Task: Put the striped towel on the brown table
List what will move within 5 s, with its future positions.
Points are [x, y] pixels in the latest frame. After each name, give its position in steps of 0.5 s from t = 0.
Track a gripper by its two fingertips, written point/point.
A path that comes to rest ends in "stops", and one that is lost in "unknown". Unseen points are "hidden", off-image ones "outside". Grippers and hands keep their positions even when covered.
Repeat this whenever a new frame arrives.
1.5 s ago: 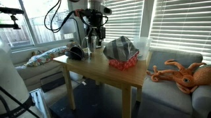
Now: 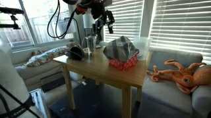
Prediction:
grey striped towel: [121, 49] [121, 49] [121, 49] [121, 49] [121, 49] [122, 48] [122, 46] [121, 48] [121, 50] [120, 47] [118, 40]
gripper: [111, 33]/[101, 40] [111, 34]/[101, 40] [115, 39]/[105, 43] [116, 45]/[107, 49] [116, 49]/[111, 51] [115, 47]/[114, 48] [115, 41]/[113, 42] [115, 45]/[113, 46] [115, 45]/[111, 48] [113, 44]/[113, 44] [115, 29]/[115, 30]

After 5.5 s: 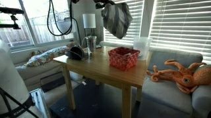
grey striped towel: [117, 19] [115, 16] [118, 24] [119, 31] [120, 35] [120, 36] [123, 39] [124, 43] [124, 46] stops
gripper: [114, 4]/[114, 6] [112, 2]/[112, 4] [114, 14]/[114, 14] [117, 22]/[116, 23] [117, 25]/[117, 25] [118, 26]/[117, 27] [120, 29]/[120, 30] [122, 36]/[122, 36] [119, 44]/[119, 45] [117, 47]/[117, 48] [117, 47]/[116, 47]

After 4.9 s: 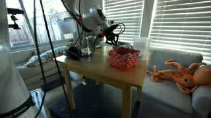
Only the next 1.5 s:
gripper: [117, 47]/[116, 47] [118, 45]/[116, 46] [116, 38]/[109, 41] [112, 35]/[103, 37]

